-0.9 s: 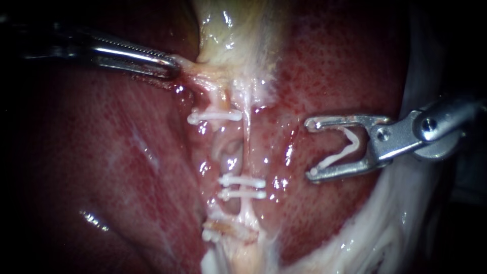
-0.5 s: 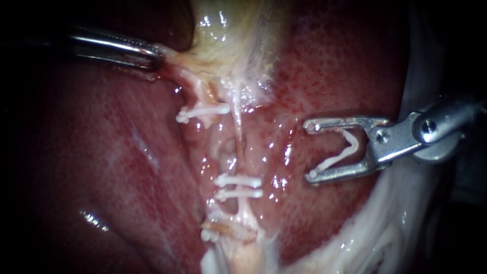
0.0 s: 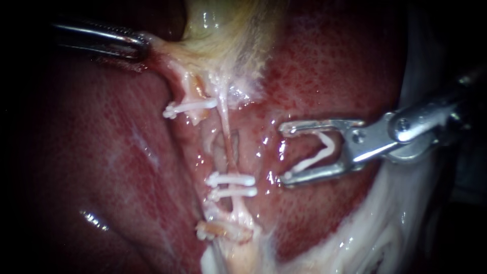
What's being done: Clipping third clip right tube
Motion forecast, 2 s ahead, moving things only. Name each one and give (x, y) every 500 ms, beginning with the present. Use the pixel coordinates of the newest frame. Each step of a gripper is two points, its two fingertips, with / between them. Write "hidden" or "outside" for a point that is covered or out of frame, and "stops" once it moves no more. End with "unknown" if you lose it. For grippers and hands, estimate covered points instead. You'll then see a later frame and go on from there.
white surgical clip: (314, 151) (251, 148) (245, 141) (238, 134) (232, 128)
right gripper: (282, 128)/(281, 181) (226, 128)/(221, 174) (219, 126)/(215, 160) (212, 124)/(208, 146) (205, 123)/(202, 132)

